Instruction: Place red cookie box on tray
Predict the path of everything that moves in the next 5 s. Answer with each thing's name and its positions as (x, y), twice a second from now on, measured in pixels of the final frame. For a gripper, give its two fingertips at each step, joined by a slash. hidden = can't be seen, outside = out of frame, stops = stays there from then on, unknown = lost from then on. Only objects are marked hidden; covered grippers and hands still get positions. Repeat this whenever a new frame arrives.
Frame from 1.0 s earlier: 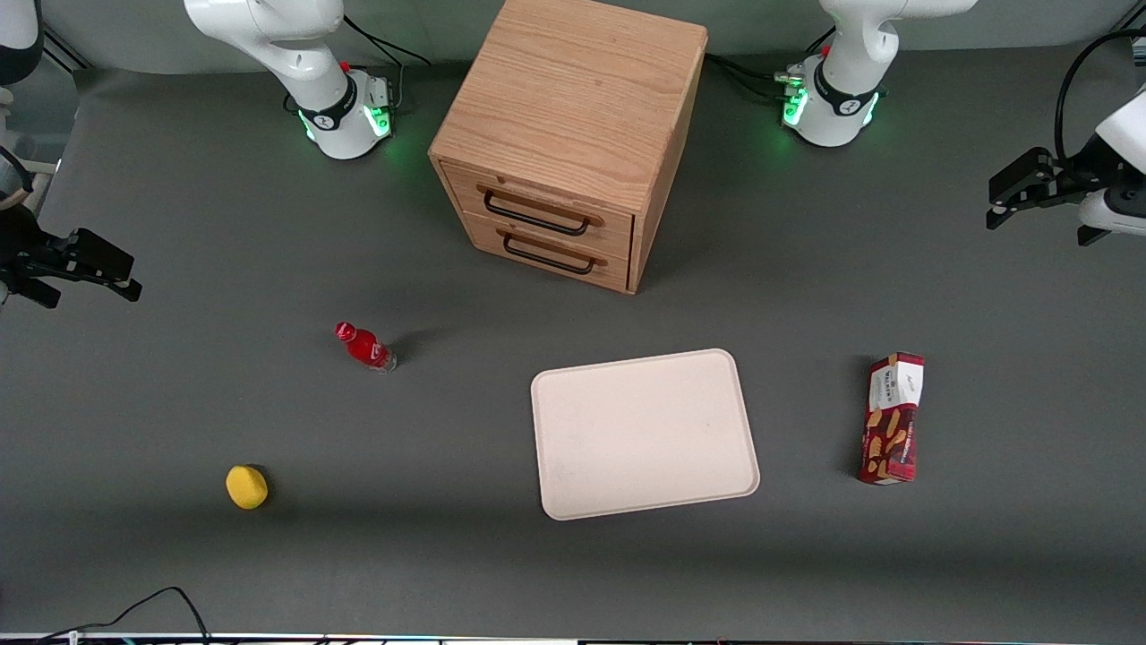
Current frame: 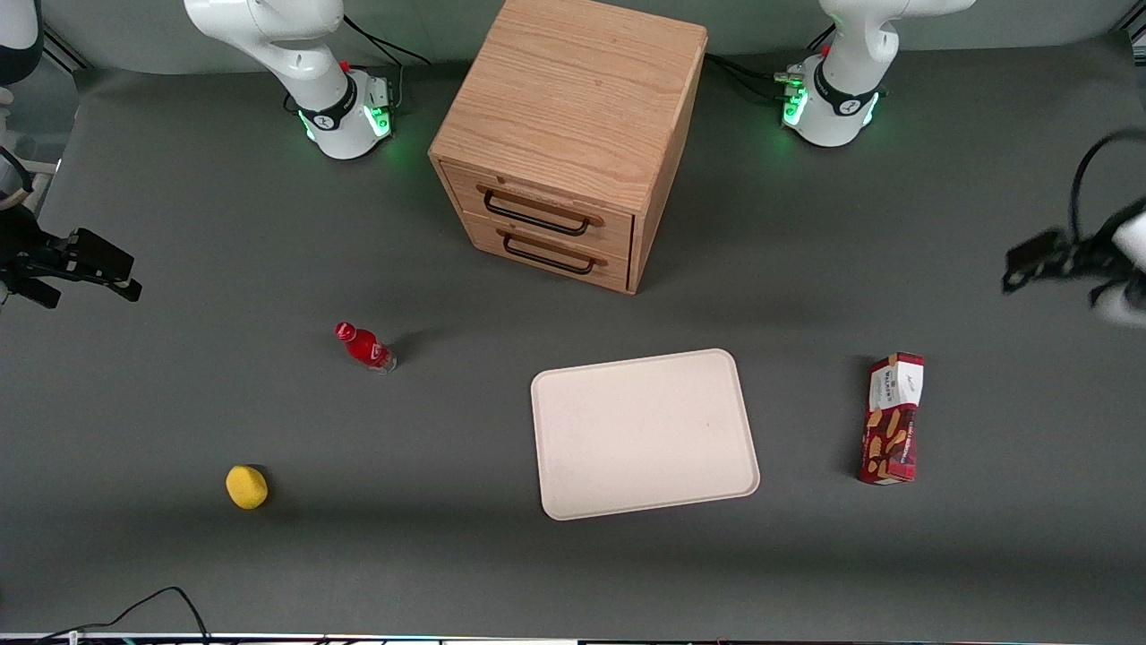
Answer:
red cookie box: (892, 419) (892, 419) (892, 419) (892, 419) (901, 426) (924, 420) (830, 374) (748, 376) (715, 408) (716, 415) (718, 423)
gripper: (1008, 284)/(1089, 298) (918, 407)/(986, 420) (878, 444)/(935, 456) (885, 447)/(919, 455) (895, 448)/(913, 452) (940, 425)/(944, 425) (841, 369)/(845, 368) (750, 382)/(753, 381) (719, 409)/(722, 408) (718, 415)/(723, 414) (716, 431)/(762, 421)

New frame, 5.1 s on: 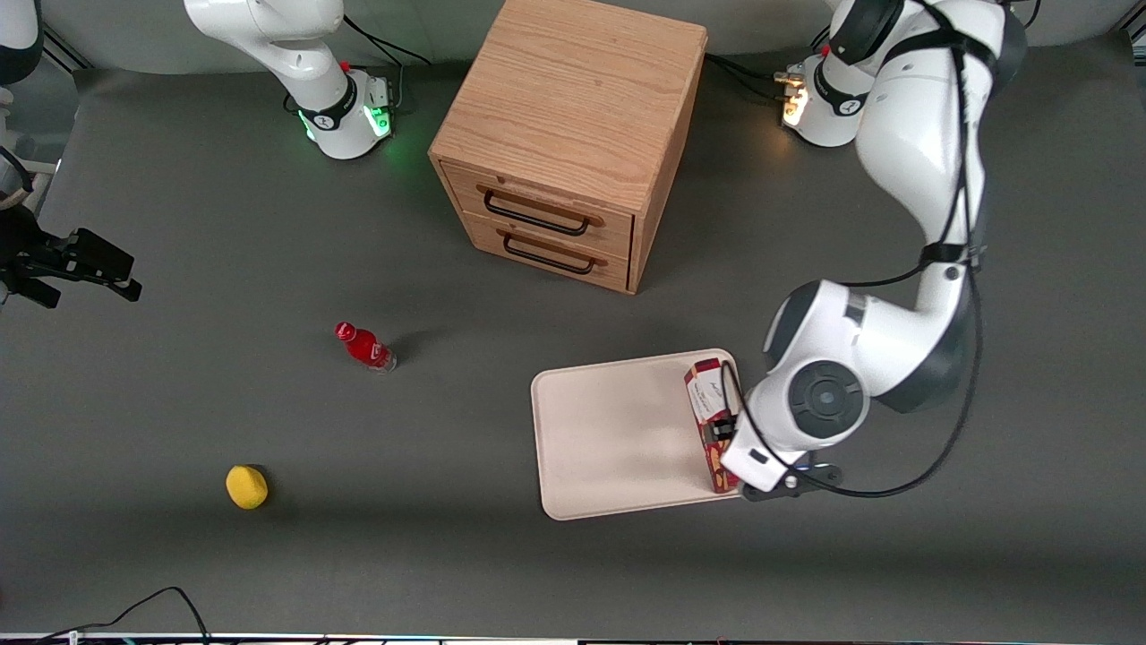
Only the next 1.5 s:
gripper: (723, 432)/(776, 422) (824, 367)/(897, 364) (941, 277)/(1027, 286) (992, 204)/(1082, 214)

